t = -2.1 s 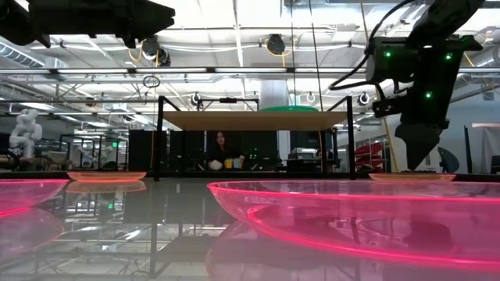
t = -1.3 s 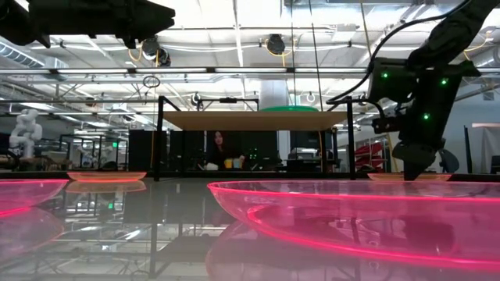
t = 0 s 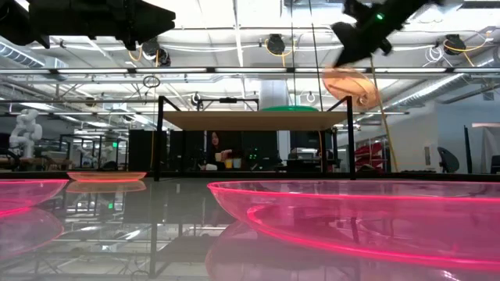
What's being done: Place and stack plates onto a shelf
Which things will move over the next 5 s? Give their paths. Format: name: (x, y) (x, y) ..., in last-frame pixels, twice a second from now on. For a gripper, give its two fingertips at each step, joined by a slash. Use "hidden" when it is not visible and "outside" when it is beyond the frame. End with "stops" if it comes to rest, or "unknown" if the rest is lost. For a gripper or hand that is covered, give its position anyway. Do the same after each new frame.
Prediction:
orange translucent plate: (351, 87) (266, 69) (224, 94) (224, 99) (224, 104) (224, 109) stops
pink translucent plate: (14, 195) (14, 195) (14, 195) (14, 195) (14, 195) (14, 195) (14, 195) (14, 195) (14, 195) (14, 196) (16, 168)
robot's left gripper: (175, 23)/(176, 15) (175, 23)/(176, 15) (175, 23)/(176, 15) (175, 23)/(176, 15) (175, 24)/(176, 16) (175, 25)/(172, 19) (188, 11)/(176, 3) (145, 125)/(120, 120) (58, 171)/(8, 159) (35, 199)/outside (19, 201)/(12, 200)
robot's right gripper: (336, 68)/(336, 68) (254, 51)/(254, 51) (216, 79)/(216, 79) (213, 100)/(213, 100) (211, 97)/(214, 97) (224, 43)/(227, 44) (284, 22)/(284, 26) (314, 14)/(313, 19) (313, 18)/(312, 24) stops

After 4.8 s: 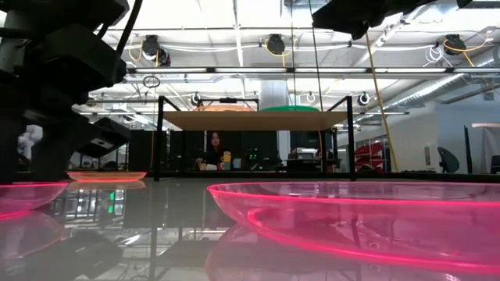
pink translucent plate: (13, 198) (20, 123) (223, 34) (223, 70) (223, 107) stops
robot's left gripper: (34, 207)/outside (61, 125)/(60, 125) (204, 30)/(204, 30) (212, 88)/(213, 88) (208, 93)/(212, 90) (164, 58)/(167, 58) (142, 61)/(144, 62) (152, 60)/(155, 59) (154, 35)/(157, 30) (155, 41)/(158, 37) (155, 42)/(158, 38)
robot's right gripper: (313, 17)/(312, 24) (313, 17)/(312, 24) (313, 17)/(312, 24) (316, 32)/(315, 37) (316, 33)/(315, 38) (316, 32)/(315, 37) (317, 34)/(316, 40) (320, 70)/(315, 76) (318, 116)/(311, 122) (339, 165)/(328, 177) (343, 188)/(332, 200)

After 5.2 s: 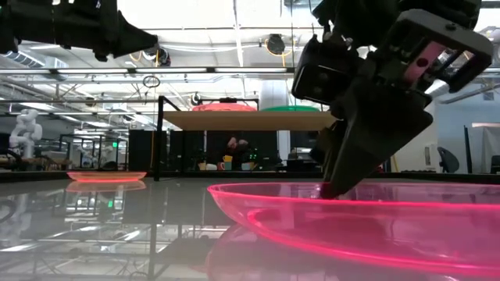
pink translucent plate: (383, 222) (293, 148) (225, 15) (224, 56) (221, 89) (220, 105) stops
orange translucent plate: (107, 176) (107, 176) (107, 176) (107, 176) (107, 176) (107, 176) (107, 176) (107, 176) (109, 164) (110, 167) (111, 176)
robot's left gripper: (155, 43)/(158, 39) (155, 44)/(158, 40) (155, 43)/(158, 39) (155, 41)/(158, 37) (156, 39)/(159, 35) (157, 44)/(159, 41) (146, 81)/(148, 82) (132, 137)/(132, 142) (113, 173)/(113, 179) (116, 173)/(116, 179) (116, 170)/(115, 174)
robot's right gripper: (342, 195)/(332, 204) (298, 144)/(297, 144) (254, 16)/(254, 16) (253, 70)/(253, 70) (243, 89)/(243, 90) (239, 84)/(243, 91) (265, 2)/(268, 13) (310, 12)/(310, 21) stops

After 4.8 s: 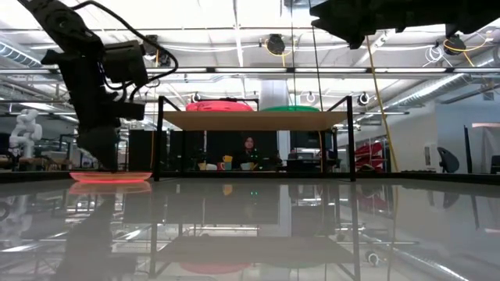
orange translucent plate: (111, 176) (111, 176) (111, 176) (104, 172) (112, 148) (179, 69) (219, 66) (223, 94) (221, 104) stops
robot's left gripper: (118, 167)/(117, 172) (112, 171)/(112, 176) (111, 181)/(110, 187) (105, 178)/(105, 178) (95, 136)/(95, 136) (171, 20)/(171, 20) (213, 59)/(213, 59) (217, 87)/(216, 88) (218, 85)/(215, 89) (210, 39)/(211, 40) outside
robot's right gripper: (310, 12)/(310, 22) (311, 15)/(311, 25) (313, 24)/(313, 33) (313, 23)/(313, 32) (313, 17)/(313, 27) (313, 15)/(313, 25) (313, 15)/(313, 25) (313, 17)/(313, 27) (313, 18)/(313, 29) (314, 19)/(314, 30) (331, 22)/(329, 32)

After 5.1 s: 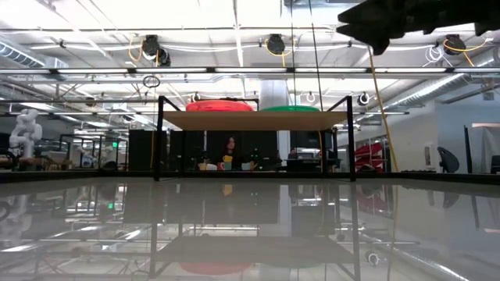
robot's left gripper: outside (154, 10)/(151, 0) (148, 47)/(145, 35) (147, 80)/(145, 76) (145, 81)/(144, 81) stops
robot's right gripper: (337, 19)/(335, 29) (356, 24)/(353, 35) (371, 63)/(367, 72) (374, 77)/(370, 85) (374, 96)/(374, 97) stops

